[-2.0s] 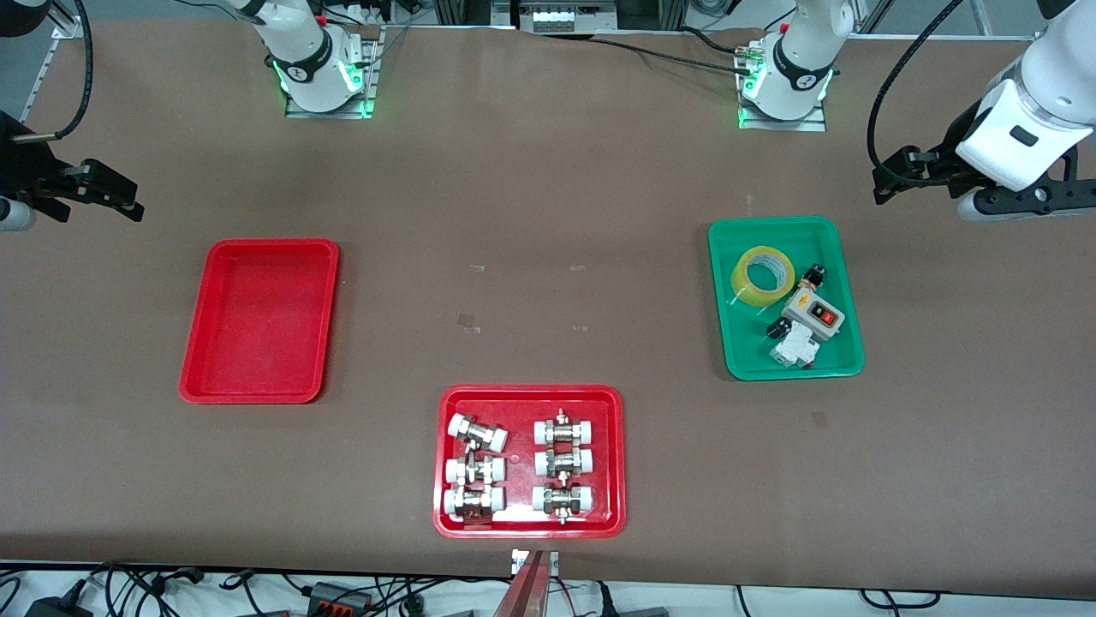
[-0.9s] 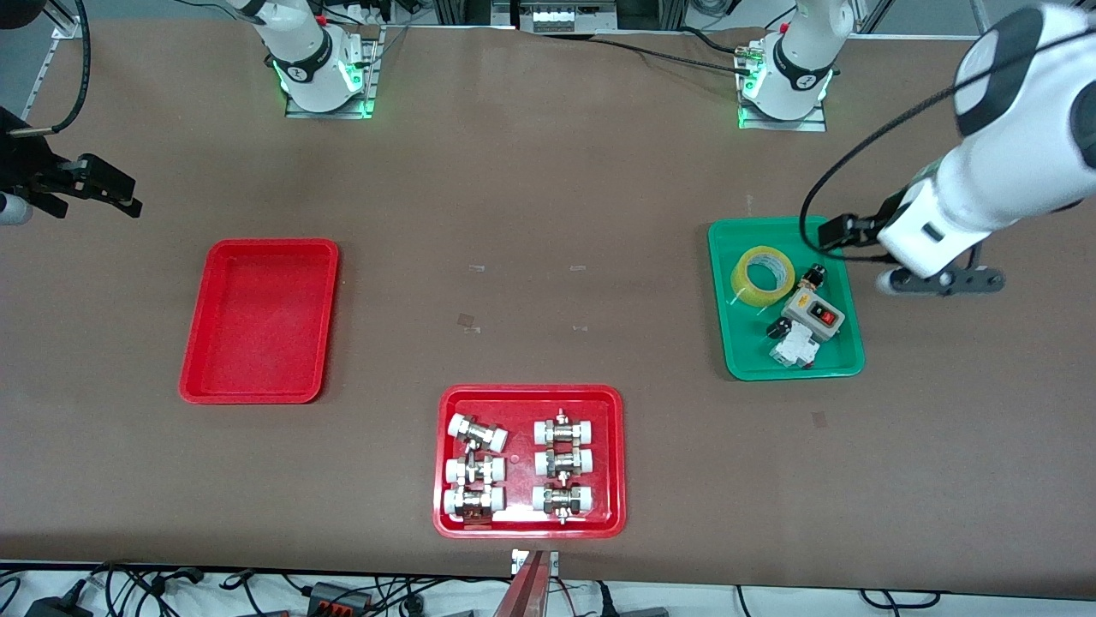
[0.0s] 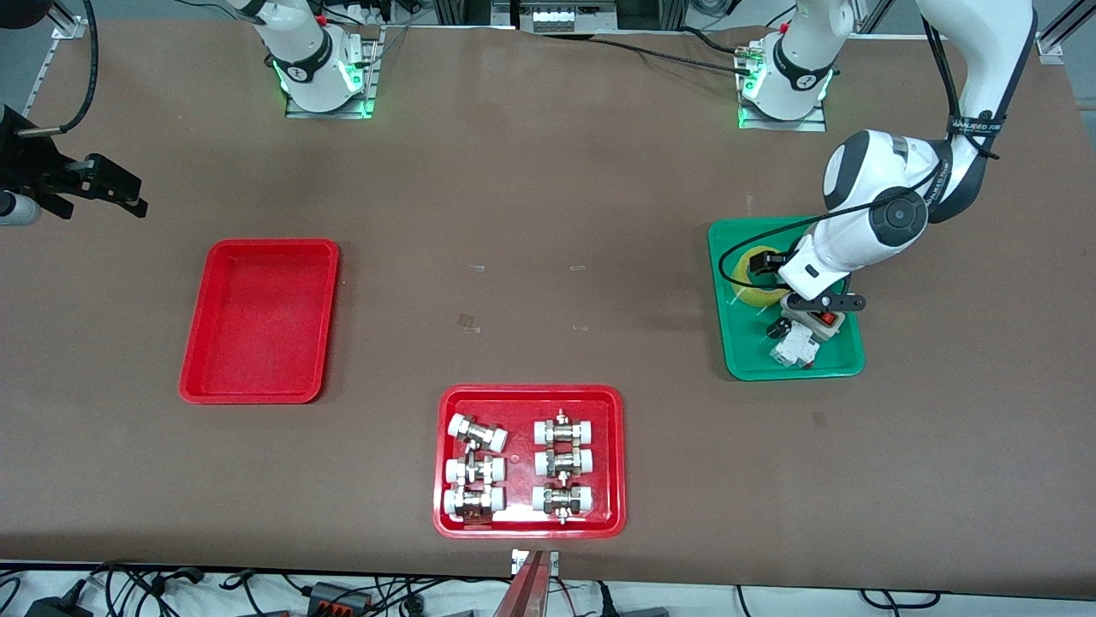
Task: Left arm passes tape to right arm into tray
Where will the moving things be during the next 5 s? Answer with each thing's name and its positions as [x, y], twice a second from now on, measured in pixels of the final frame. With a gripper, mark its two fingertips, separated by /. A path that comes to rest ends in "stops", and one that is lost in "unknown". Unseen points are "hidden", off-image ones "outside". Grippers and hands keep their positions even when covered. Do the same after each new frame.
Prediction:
yellow tape roll: [762, 276] [762, 276] [762, 276] [762, 276] [762, 276] [765, 277] [771, 274] [766, 266] [723, 250] [605, 262] [507, 277]
robot's left gripper: [757, 271]/[803, 272] [761, 262]/[806, 261] [759, 270]/[803, 268] [763, 275]/[804, 272] [772, 275]/[790, 274] [782, 276]/[792, 275] [792, 271]/[802, 270] [790, 261]/[801, 260] [754, 246]/[767, 246] [628, 256]/[640, 255] [526, 272]/[537, 270]
robot's right gripper: [73, 213]/[141, 211] [74, 210]/[142, 209] [76, 208]/[143, 207] [76, 208]/[143, 207] [76, 207]/[143, 207] [76, 207]/[144, 206] [77, 207]/[144, 206] [79, 208]/[146, 207] [109, 224]/[172, 221] [157, 245]/[215, 239] [247, 264]/[288, 252]

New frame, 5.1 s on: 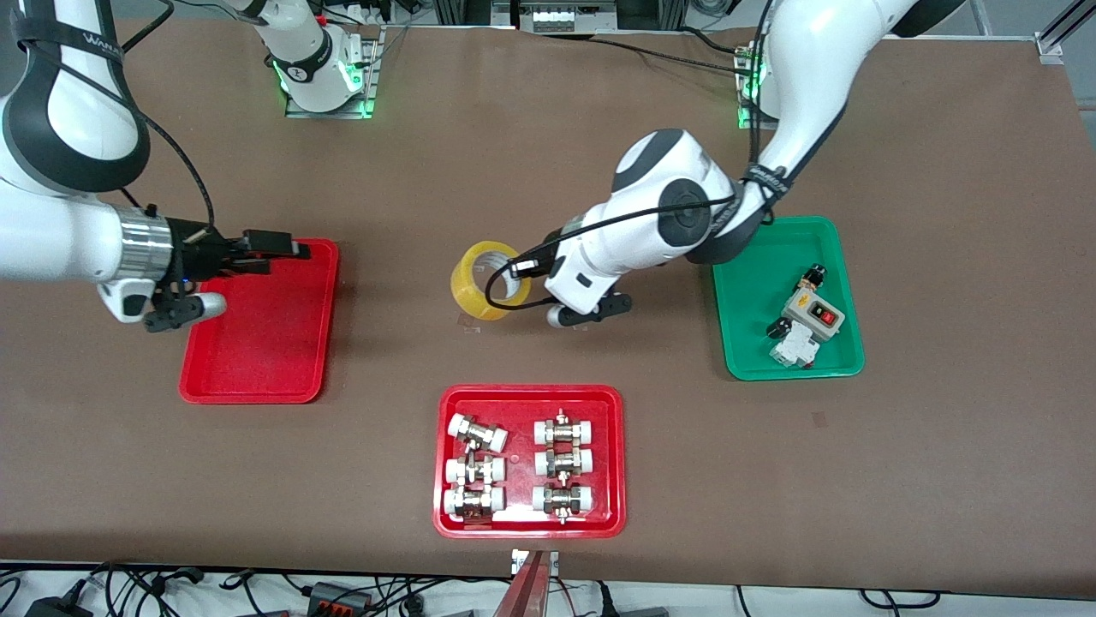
yellow tape roll: [490, 279] [445, 284] [434, 293] [428, 295] [422, 298] [421, 300] [422, 300] [423, 300] [423, 300] [421, 302] [399, 318]
robot's left gripper: [513, 273]/[524, 271] [464, 274]/[473, 270] [453, 281]/[463, 277] [450, 282]/[459, 278] [441, 286]/[450, 281] [440, 287]/[449, 282] [441, 288]/[450, 283] [441, 288]/[450, 283] [441, 296]/[458, 286] [486, 304]/[533, 286] [615, 293]/[669, 278]
robot's right gripper: [268, 266]/[305, 253] [341, 280]/[364, 257] [368, 298]/[384, 271] [381, 306]/[396, 277] [389, 308]/[403, 279] [386, 310]/[400, 281] [396, 303]/[404, 286] [396, 303]/[404, 286] [396, 304]/[405, 287] [396, 304]/[405, 287] [374, 322]/[384, 307]

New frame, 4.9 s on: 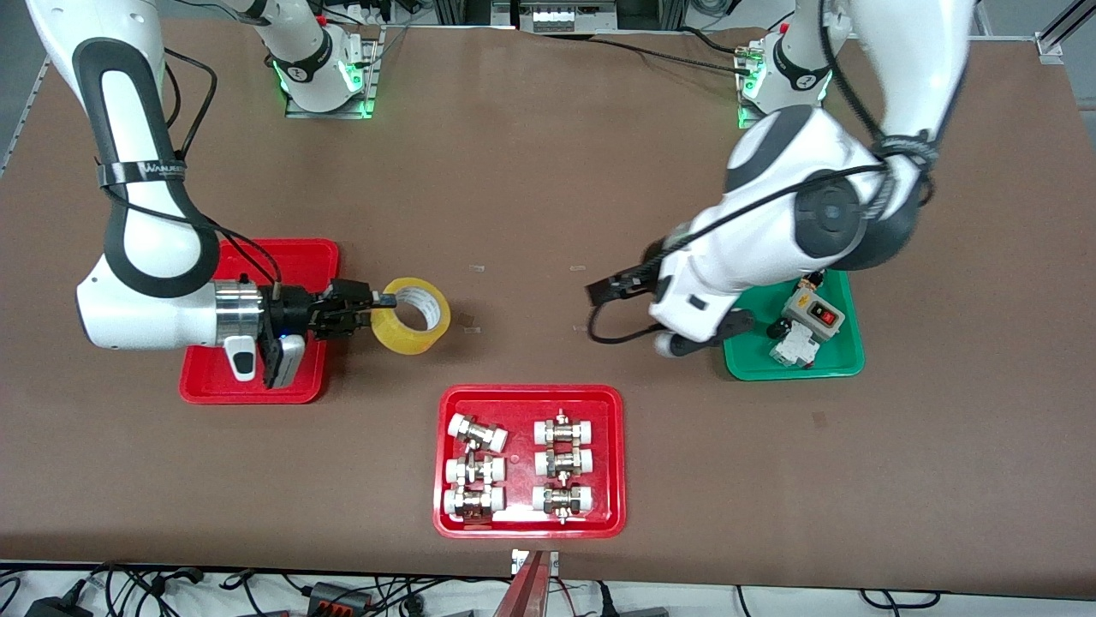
yellow tape roll: [411, 315] [302, 335] [261, 323] stops
robot's left gripper: [596, 295]/[649, 279] [757, 292]/[816, 283] [801, 286]/[866, 282] [831, 293]/[895, 286] [886, 253]/[955, 252] [869, 237]/[938, 239] [868, 237]/[937, 239] [864, 237]/[932, 239] [864, 237]/[932, 239] [860, 239]/[926, 241] [862, 245]/[928, 247]
robot's right gripper: [381, 319]/[391, 303] [276, 333]/[283, 326] [238, 316]/[238, 314] [247, 312]/[247, 309] [245, 312]/[247, 309] [243, 318]/[256, 311] [232, 328]/[254, 316] [205, 327]/[232, 311] [153, 329]/[201, 318] [118, 298]/[178, 298] [72, 304]/[138, 307]

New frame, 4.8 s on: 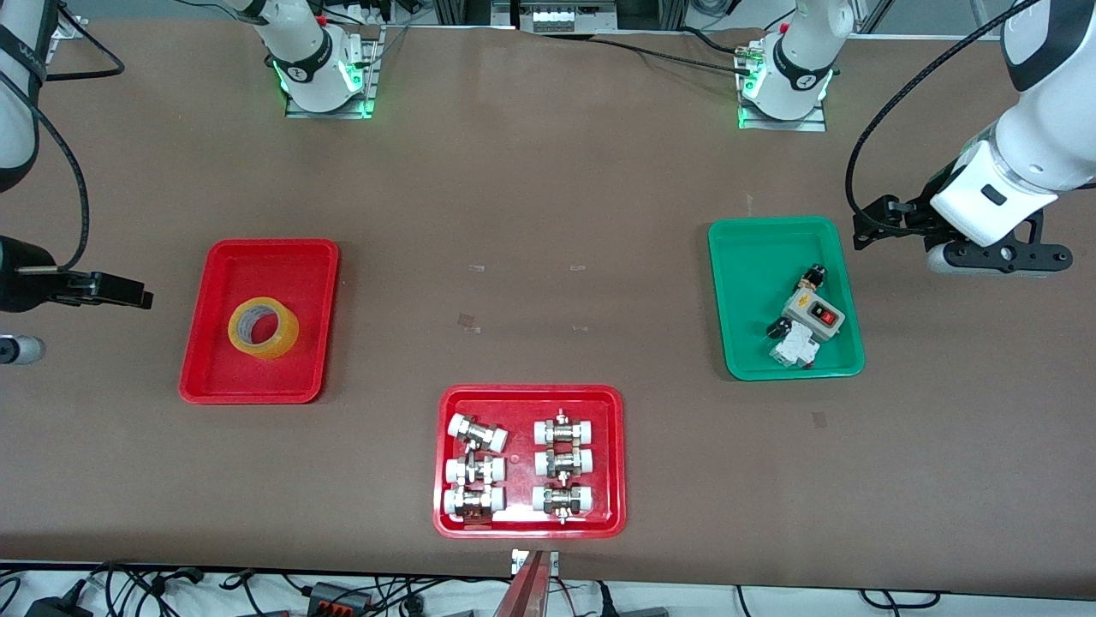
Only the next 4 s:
robot's left gripper: [857, 244]/[922, 247] [871, 247]/[939, 248] [882, 245]/[950, 244] [875, 240]/[943, 241] stops
robot's right gripper: [83, 298]/[147, 301] [50, 309]/[117, 313] [40, 291]/[108, 296] [57, 263]/[125, 265] [71, 233]/[136, 235] [72, 233]/[137, 235] [78, 234]/[143, 235] [74, 225]/[139, 227] [71, 221]/[138, 222]

